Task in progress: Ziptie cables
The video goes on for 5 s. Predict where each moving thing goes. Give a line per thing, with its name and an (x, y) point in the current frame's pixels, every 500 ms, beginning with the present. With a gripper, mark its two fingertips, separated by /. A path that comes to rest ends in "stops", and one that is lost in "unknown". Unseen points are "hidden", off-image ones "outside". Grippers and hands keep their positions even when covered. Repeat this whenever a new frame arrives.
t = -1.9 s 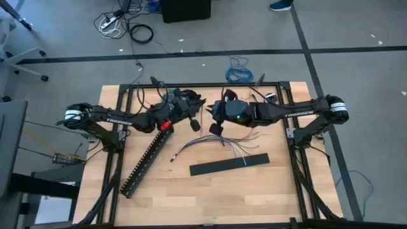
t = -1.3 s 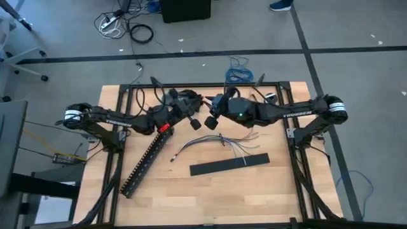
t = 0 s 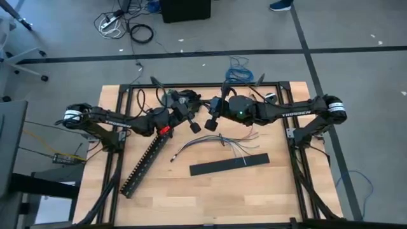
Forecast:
black zip tie: (200, 109) (198, 108) (196, 107) (193, 108) (193, 109) (193, 109) (193, 109) (193, 109) (193, 112) (192, 115) (188, 119)
right gripper: (201, 100)/(201, 102) (204, 94)/(204, 97) (207, 89)/(207, 91) (206, 88)/(206, 90) (206, 89)/(205, 91) (204, 91)/(204, 93) (203, 92)/(203, 95) (205, 99)/(203, 106) (211, 100)/(207, 110) (213, 98)/(209, 111) (208, 100)/(205, 112)

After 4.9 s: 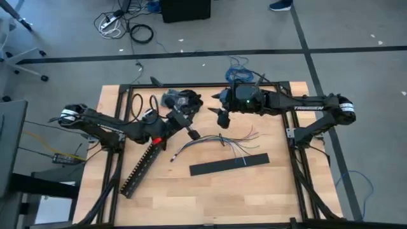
black zip tie: (188, 118) (189, 124) (191, 125) (192, 127) (192, 127) (192, 129) (190, 138) (188, 148) stops
left gripper: (201, 102)/(202, 104) (196, 111)/(198, 113) (201, 111)/(202, 113) (205, 112)/(206, 113) (205, 112)/(206, 114) (203, 114)/(205, 116) (202, 114)/(204, 117) (195, 114)/(197, 116) (188, 129)/(189, 136) (183, 142)/(182, 153) (184, 144)/(181, 152)
right gripper: (211, 96)/(207, 108) (196, 114)/(195, 125) (195, 115)/(193, 127) (193, 115)/(192, 127) (193, 117)/(192, 122) (193, 117)/(193, 122) (193, 117)/(192, 127) (195, 120)/(194, 132) (201, 123)/(201, 134) (207, 125)/(207, 135) (209, 128)/(211, 138)

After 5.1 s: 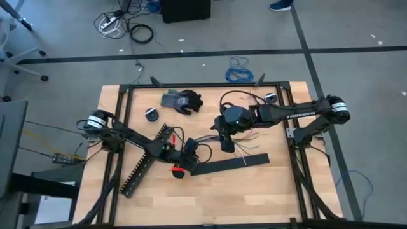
black zip tie: (188, 148) (188, 148) (188, 148) (189, 148) (188, 142) (184, 133) (186, 137) (187, 145) (187, 147) stops
left gripper: (184, 144)/(181, 152) (184, 143)/(181, 150) (183, 143)/(182, 146) (192, 143)/(192, 146) (194, 134)/(194, 136) (187, 116)/(187, 118) (190, 119)/(190, 121) (192, 129)/(192, 131) (193, 130)/(193, 131) stops
right gripper: (210, 128)/(211, 139) (210, 128)/(211, 139) (210, 128)/(211, 139) (215, 121)/(215, 131) (215, 118)/(214, 128) (204, 126)/(205, 135) (196, 131)/(197, 136) (192, 135)/(192, 138) stops

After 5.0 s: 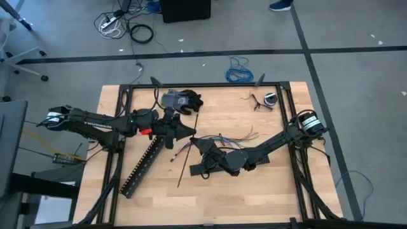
black zip tie: (188, 150) (188, 149) (189, 150) (190, 150) (190, 151) (190, 152) (190, 154) (192, 151) (191, 134) (179, 128) (176, 130)
left gripper: (196, 130)/(196, 132) (198, 127)/(198, 130) (200, 124)/(200, 128) (201, 124)/(201, 128) (201, 126)/(200, 129) (201, 126)/(200, 130) (201, 126)/(200, 130) (202, 123)/(201, 126) (198, 119)/(197, 121) (192, 112)/(192, 114) (183, 110)/(183, 113)
right gripper: (190, 137)/(190, 140) (190, 137)/(190, 139) (190, 138)/(190, 140) (191, 139)/(190, 142) (191, 140)/(191, 142) (192, 141)/(191, 143) (192, 142)/(191, 144) (193, 140)/(191, 142) (199, 135)/(196, 141) (204, 132)/(201, 138) (208, 133)/(204, 140)

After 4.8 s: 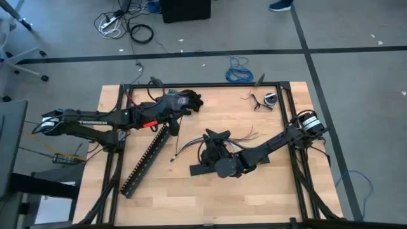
black zip tie: (179, 130) (172, 129) (169, 130) (169, 131) (169, 131) (169, 131) (169, 131) (170, 132) (170, 131) (172, 130) (179, 133)
left gripper: (191, 111)/(191, 114) (172, 109)/(172, 111) (166, 110)/(167, 112) (166, 111)/(166, 113) (167, 112)/(167, 114) (168, 113)/(168, 114) (168, 113)/(168, 114) (168, 113)/(168, 114) (167, 112)/(167, 114) (169, 111)/(169, 113) (176, 113)/(177, 115)
right gripper: (207, 129)/(203, 135) (209, 139)/(205, 148) (199, 147)/(197, 155) (190, 147)/(191, 153) (190, 139)/(191, 145) (191, 139)/(192, 144) (191, 140)/(192, 144) stops

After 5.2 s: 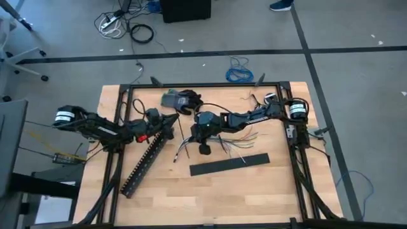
black zip tie: (182, 134) (186, 137) (185, 138) (184, 138) (183, 140) (183, 142) stops
left gripper: (179, 114)/(179, 116) (186, 119)/(186, 121) (186, 120)/(186, 122) (183, 120)/(183, 122) (181, 122)/(181, 124) (181, 123)/(181, 125) stops
right gripper: (189, 140)/(189, 142) (191, 138)/(191, 140) (191, 135)/(191, 139) (188, 140)/(191, 154) (191, 147)/(194, 161) (191, 151)/(194, 163) (190, 155)/(193, 163) (190, 157)/(193, 163) stops

